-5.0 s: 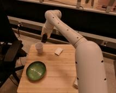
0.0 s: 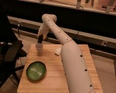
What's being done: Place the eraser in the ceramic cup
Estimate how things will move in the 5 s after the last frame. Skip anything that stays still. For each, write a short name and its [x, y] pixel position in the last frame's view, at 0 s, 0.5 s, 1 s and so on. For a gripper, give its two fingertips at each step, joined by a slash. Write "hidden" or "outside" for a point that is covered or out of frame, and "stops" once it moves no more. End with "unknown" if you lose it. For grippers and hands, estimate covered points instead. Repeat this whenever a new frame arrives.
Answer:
black eraser: [40, 39] [40, 39] [40, 39] [40, 39] [40, 39] [40, 39] [40, 40] [40, 40] [40, 40] [39, 40] [39, 47]
robot's right gripper: [42, 40]/[41, 39] [41, 40]/[41, 39] [41, 40]/[41, 40] [41, 40]/[41, 40] [41, 40]/[41, 40] [41, 40]/[40, 40] [42, 41]/[39, 40] [42, 41]/[39, 40] [43, 41]/[38, 39] [45, 42]/[35, 39] [45, 43]/[34, 40]

